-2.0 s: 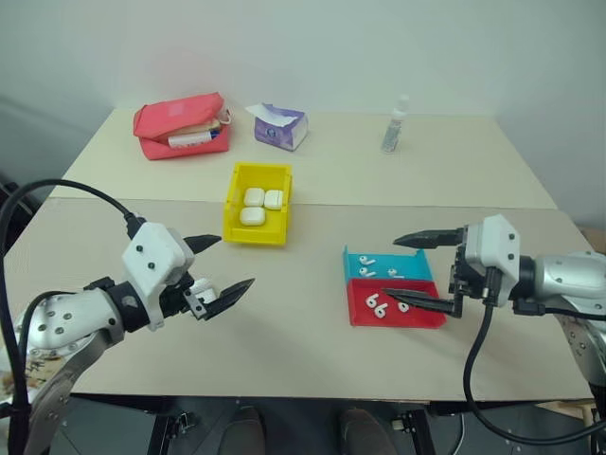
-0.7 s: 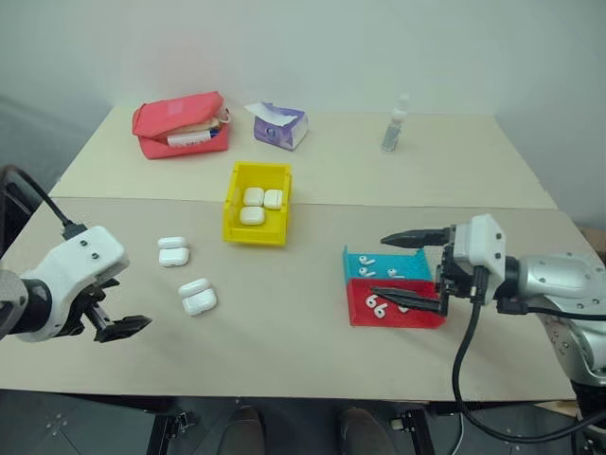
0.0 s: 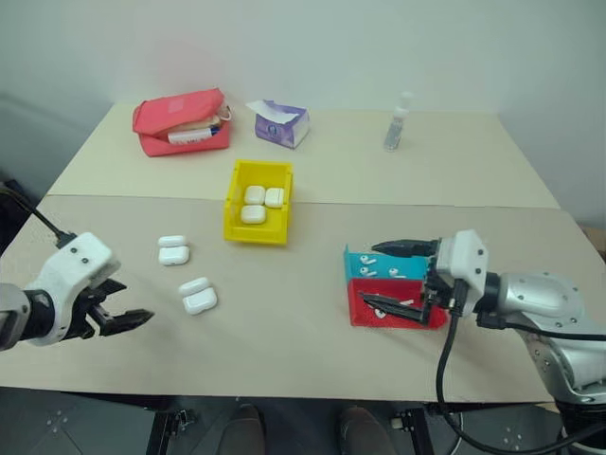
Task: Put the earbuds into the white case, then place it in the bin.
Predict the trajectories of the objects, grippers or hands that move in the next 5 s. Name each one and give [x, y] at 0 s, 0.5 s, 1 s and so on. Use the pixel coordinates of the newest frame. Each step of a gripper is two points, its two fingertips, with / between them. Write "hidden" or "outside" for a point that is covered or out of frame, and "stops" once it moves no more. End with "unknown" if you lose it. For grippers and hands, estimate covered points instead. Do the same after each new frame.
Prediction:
white earbud charging case: [197, 297] [197, 297] [199, 290] [197, 285] [201, 283] [204, 282] [205, 289] [207, 291] [208, 289] [209, 287] [210, 283]
left gripper: [154, 313]/[127, 286] [172, 309]/[169, 305] [198, 310]/[195, 306] [195, 304]/[192, 300] [191, 282]/[188, 279] [199, 271]/[196, 267] [221, 268]/[218, 264] [187, 279]/[179, 255] [192, 295]/[187, 259] [203, 303]/[199, 265] [211, 305]/[207, 266]
right gripper: [358, 294]/[371, 247] [347, 292]/[365, 246] [347, 290]/[367, 244] [347, 288]/[368, 244] [347, 290]/[368, 244] [347, 292]/[368, 247] [347, 295]/[369, 250] [347, 293]/[369, 248] [346, 296]/[369, 251] stops

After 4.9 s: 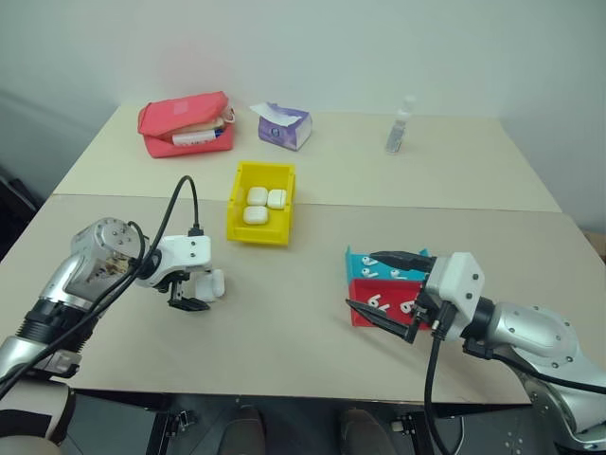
white earbud charging case: [209, 285] [213, 273] [217, 261] [258, 215] [328, 204] [324, 205] [313, 207] [319, 224] [326, 227] stops
white earbud: [405, 305] [405, 305] [405, 305] [405, 305] [405, 305] [405, 305] [405, 305] [405, 305] [405, 305] hidden [388, 258]
left gripper: [210, 308]/[206, 268] [216, 294]/[209, 258] [222, 280]/[212, 248] [271, 231]/[252, 206] [346, 226]/[325, 195] [343, 231]/[321, 199] [334, 237]/[309, 203] [337, 255]/[315, 217] [345, 259]/[322, 219] stops
right gripper: [345, 300]/[369, 255] [346, 299]/[370, 254] [347, 298]/[371, 254] [350, 288]/[375, 243] [376, 287]/[392, 243] [392, 292]/[401, 252] [391, 296]/[400, 261] [398, 305]/[403, 284] [403, 311]/[404, 294] [405, 309]/[405, 300] [388, 271]/[390, 262]

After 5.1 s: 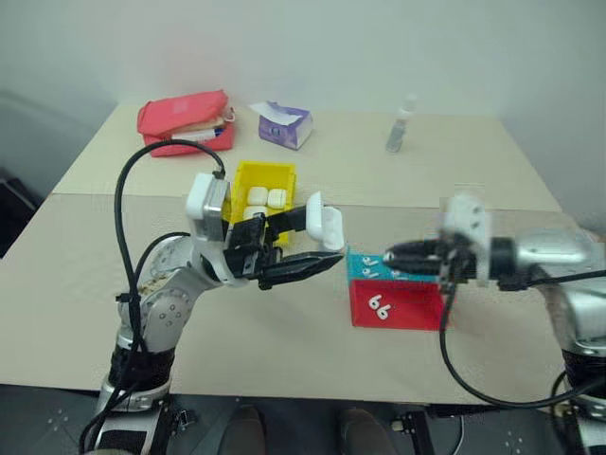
white earbud charging case: [325, 223] [329, 219] [325, 223] [329, 223] [324, 223] [320, 223] [316, 219] stops
white earbud: [388, 258] [379, 192] [336, 192] [330, 201] [328, 206] [326, 212] [323, 210] stops
white earbud: [366, 261] [366, 261] [366, 261] [366, 261] [366, 261] [366, 261] [366, 261] [366, 261] [366, 261] [364, 263] [382, 221]
left gripper: [344, 255]/[321, 215] [346, 251]/[326, 213] [342, 255]/[322, 216] [345, 254]/[325, 216] [340, 253]/[321, 216] [336, 252]/[317, 216] [334, 248]/[313, 212] stops
right gripper: [383, 262]/[386, 252] [373, 187]/[379, 179] [330, 191]/[337, 182] [325, 200]/[332, 191] [344, 214]/[355, 191] [363, 228]/[377, 191] [366, 259]/[364, 223] [366, 267]/[364, 246] [363, 266]/[361, 246] [360, 266]/[360, 259] [376, 227]/[381, 216]

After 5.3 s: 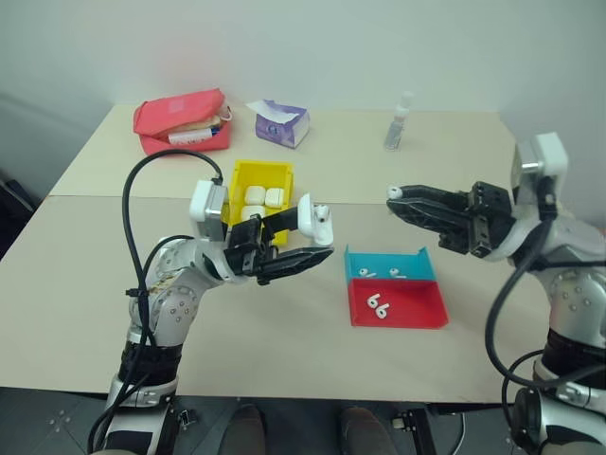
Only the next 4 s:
white earbud charging case: [315, 221] [322, 218] [323, 218] [323, 217] [326, 215] [346, 218] [341, 209] [308, 198] [267, 194]
white earbud: [322, 212] [327, 208] [328, 208] [329, 208] [332, 207] [353, 213] hidden hidden hidden
white earbud: [393, 196] [349, 202] [332, 216] [331, 222] [335, 224] [355, 226] hidden hidden hidden
left gripper: [334, 249]/[312, 214] [341, 247]/[319, 213] [340, 246]/[320, 212] [339, 245]/[320, 211] [342, 242]/[323, 210] [362, 240]/[344, 209] [358, 227]/[338, 197] [326, 210]/[300, 185] [288, 195]/[255, 179]
right gripper: [386, 203]/[393, 191] [342, 209]/[350, 196] [325, 223]/[333, 208] [330, 236]/[336, 213] [340, 238]/[343, 216] [332, 204]/[333, 201] [340, 199]/[342, 196] [352, 213]/[354, 210] [351, 229]/[353, 226]

